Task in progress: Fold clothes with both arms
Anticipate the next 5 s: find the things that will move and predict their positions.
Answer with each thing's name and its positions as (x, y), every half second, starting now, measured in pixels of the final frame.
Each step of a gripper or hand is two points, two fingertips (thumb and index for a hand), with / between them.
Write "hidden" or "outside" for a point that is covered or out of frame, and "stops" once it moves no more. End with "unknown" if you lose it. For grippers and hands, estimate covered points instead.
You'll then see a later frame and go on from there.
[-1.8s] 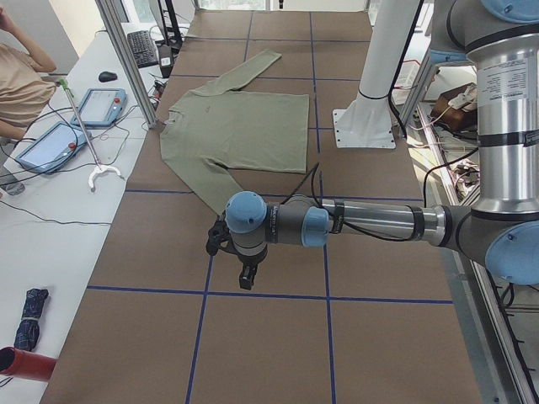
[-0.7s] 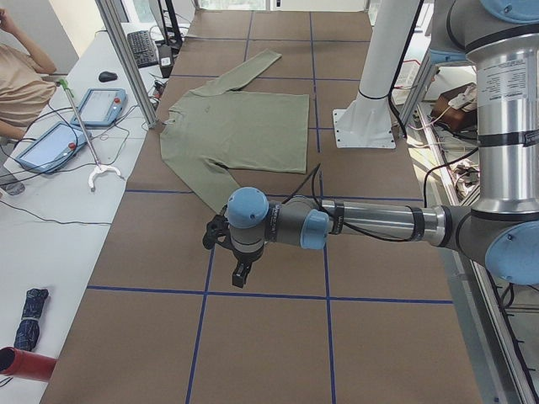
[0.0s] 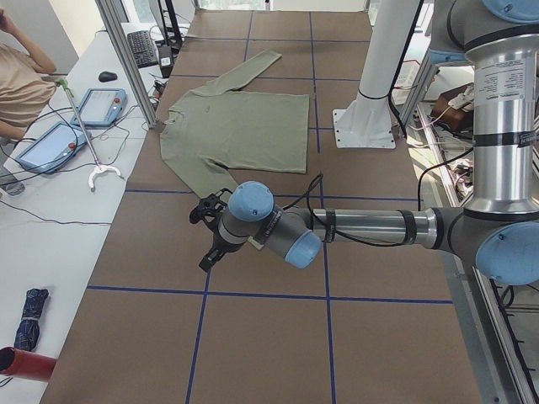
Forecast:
robot's right gripper: (267, 4)/outside (263, 15)/(262, 9) (265, 35)/(265, 31) (262, 45)/(263, 41) (266, 51)/(266, 46) stops

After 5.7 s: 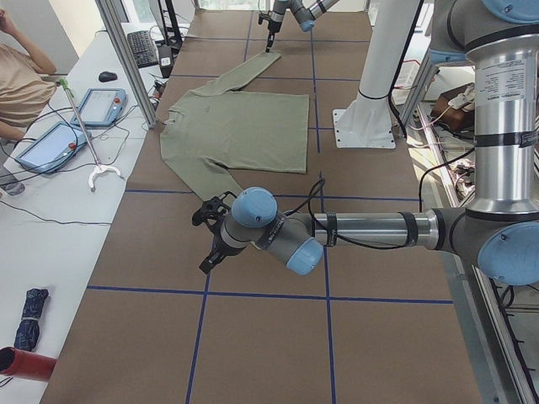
robot's left gripper: (208, 267)/(230, 246) (209, 267)/(230, 246) (210, 268)/(231, 247) (210, 268)/(231, 247) (212, 270)/(233, 248) (214, 272)/(235, 250) (216, 274)/(237, 252) (215, 272)/(237, 251) (204, 252)/(226, 232) (222, 236)/(242, 217) (248, 225)/(265, 208)
robot's right gripper: (267, 54)/(268, 51) (266, 51)/(266, 51) (261, 40)/(261, 40) (247, 43)/(247, 43) (218, 59)/(219, 59) (204, 92)/(204, 91) (210, 113)/(211, 111) (205, 116)/(211, 109) (200, 102)/(211, 92) (216, 65)/(220, 55) (242, 32)/(240, 23)

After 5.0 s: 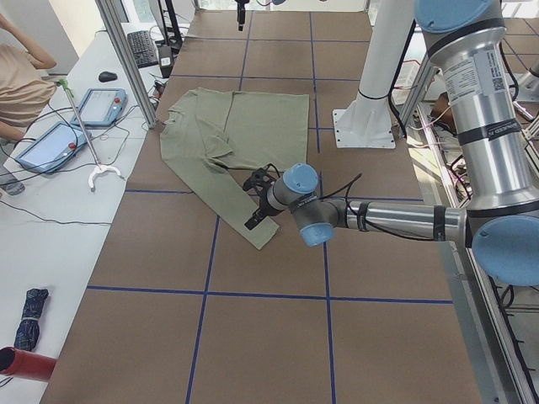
olive green long-sleeve shirt: (232, 143) (232, 143) (232, 143) (232, 143) (232, 143) (231, 143) (231, 142) (230, 138) (230, 134) (232, 131) (234, 129)
robot's left gripper: (248, 225)/(265, 208) (263, 225)/(277, 210) (266, 230)/(280, 217) (269, 231)/(279, 222) (271, 230)/(277, 225) (273, 227)/(274, 226) (260, 209)/(260, 209) (221, 164)/(221, 164) (196, 115)/(196, 115) (200, 78)/(200, 78) (231, 76)/(231, 76)
robot's right gripper: (242, 32)/(240, 23) (256, 24)/(254, 16) stops

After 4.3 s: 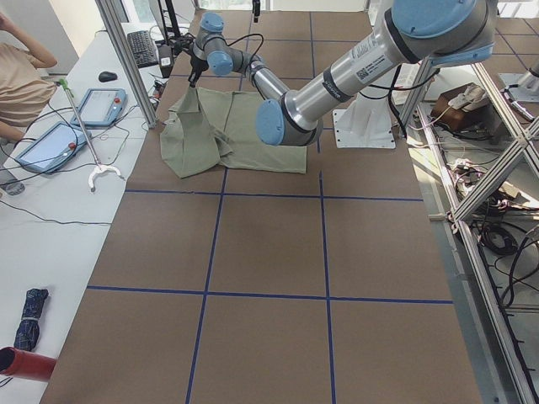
robot's left gripper: (193, 87)/(193, 87) (221, 74)/(221, 74) (237, 79)/(238, 79) (233, 83)/(240, 75) (222, 99)/(232, 85) (214, 121)/(226, 107) (213, 135)/(228, 121) (214, 139)/(228, 125) stops
robot's right gripper: (256, 24)/(255, 15) (256, 24)/(255, 15) (256, 24)/(255, 15) (254, 24)/(253, 16) (246, 37)/(244, 29) (235, 67)/(234, 56) (224, 100)/(224, 88) (227, 114)/(226, 103) (229, 115)/(228, 106) stops

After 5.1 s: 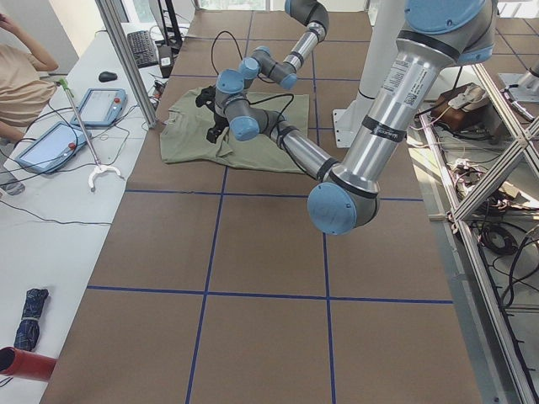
person's hand: (0, 20)/(1, 13) (0, 19)/(1, 13) (0, 19)/(1, 13) (0, 19)/(1, 12) (2, 18)/(2, 11) (7, 18)/(5, 9) (12, 18)/(7, 7) (12, 19)/(6, 8) (9, 21)/(2, 13) stops
robot's left gripper: (214, 142)/(229, 128) (215, 141)/(229, 127) (215, 140)/(229, 125) (215, 138)/(229, 123) (216, 136)/(229, 121) (224, 134)/(234, 116) (261, 139)/(265, 119) (289, 153)/(287, 139) (298, 169)/(295, 156) (300, 173)/(297, 160) (303, 173)/(300, 160)
robot's right gripper: (230, 114)/(229, 109) (229, 109)/(229, 109) (225, 95)/(225, 95) (222, 87)/(222, 87) (223, 92)/(222, 87) (238, 89)/(238, 79) (270, 83)/(273, 76) (290, 87)/(295, 82) stops

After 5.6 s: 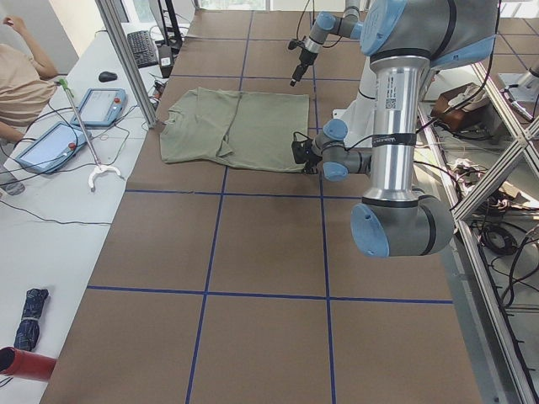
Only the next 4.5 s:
olive green long-sleeve shirt: (235, 130) (235, 129) (234, 128) (234, 127) (234, 127) (234, 126) (234, 126) (239, 126) (254, 124) (270, 122)
person's hand: (10, 24)/(3, 20) (11, 24)/(4, 19) (12, 23)/(6, 19) (13, 23)/(7, 18) (13, 22)/(7, 15) stops
robot's left gripper: (303, 171)/(301, 164) (303, 169)/(302, 166) (303, 166)/(303, 166) (304, 149)/(304, 148) (304, 143)/(304, 142) (304, 142)/(303, 142) (304, 142)/(303, 142) (304, 142)/(304, 141) (316, 128)/(316, 127) (340, 98)/(339, 98)
robot's right gripper: (292, 87)/(297, 82) (292, 87)/(297, 83) (293, 88)/(298, 83) (298, 90)/(304, 86) (301, 94)/(307, 90) (305, 98)/(310, 94) (305, 100)/(309, 96) (305, 98)/(306, 97) (315, 72)/(315, 72) (325, 49)/(326, 49)

